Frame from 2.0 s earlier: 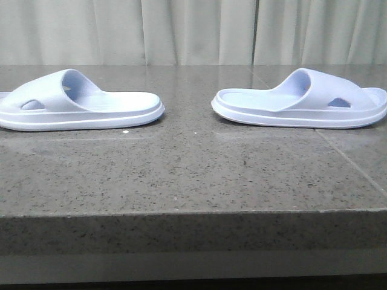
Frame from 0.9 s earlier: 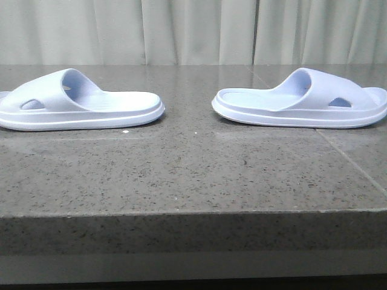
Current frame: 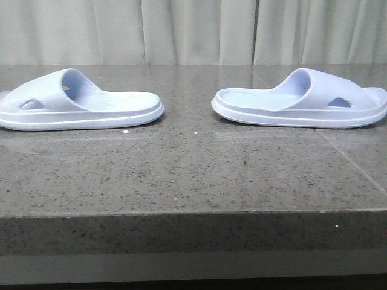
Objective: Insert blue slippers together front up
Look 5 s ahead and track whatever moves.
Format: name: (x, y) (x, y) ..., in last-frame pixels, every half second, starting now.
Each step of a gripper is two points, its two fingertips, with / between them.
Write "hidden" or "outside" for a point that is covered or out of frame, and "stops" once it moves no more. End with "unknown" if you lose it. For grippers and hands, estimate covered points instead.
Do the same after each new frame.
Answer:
pale blue slipper: (77, 106) (77, 106) (77, 106) (77, 106) (77, 106) (77, 106) (84, 106) (85, 94) (90, 86) stops
robot's left gripper: outside outside outside outside outside outside/(5, 94) (10, 114)/(21, 106) (16, 79)/(20, 77) (1, 39)/(4, 35) outside/(3, 43) outside/(3, 43)

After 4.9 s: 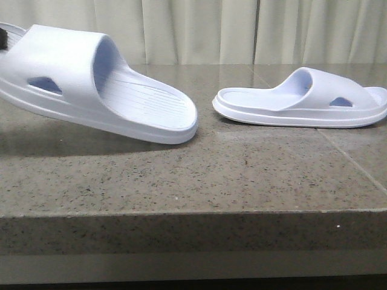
pale blue slipper: (89, 88) (88, 89) (93, 86) (130, 94) (168, 113) (172, 118) (155, 120) (159, 119) (175, 119) stops
pale blue slipper: (303, 103) (303, 103) (304, 102) (347, 86) (326, 56) (261, 81) (207, 95) (206, 95) (228, 95) stops
robot's left gripper: outside/(3, 43) outside/(3, 43) outside/(3, 43) (50, 57)/(53, 53) (94, 109)/(98, 105) (95, 110)/(98, 106) (82, 114)/(86, 111) (83, 113)/(87, 110) (98, 105)/(101, 101) (99, 105)/(101, 101) (79, 121)/(103, 97)
robot's right gripper: outside (371, 95)/outside (356, 109)/(361, 113) outside outside (333, 69)/(338, 75) (254, 85)/(260, 90) (262, 81)/(267, 86) (288, 75)/(312, 94) outside/(359, 29) outside

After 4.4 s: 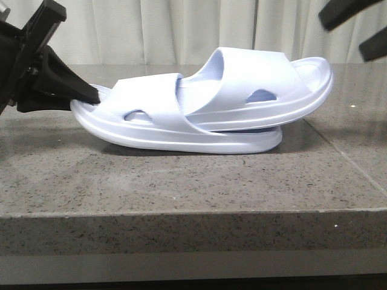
robot's left gripper: (99, 105)/(101, 101) (83, 120)/(105, 95) outside/(34, 55) outside outside outside outside outside outside outside outside
robot's right gripper: (321, 23)/(353, 50) outside outside outside outside outside stops

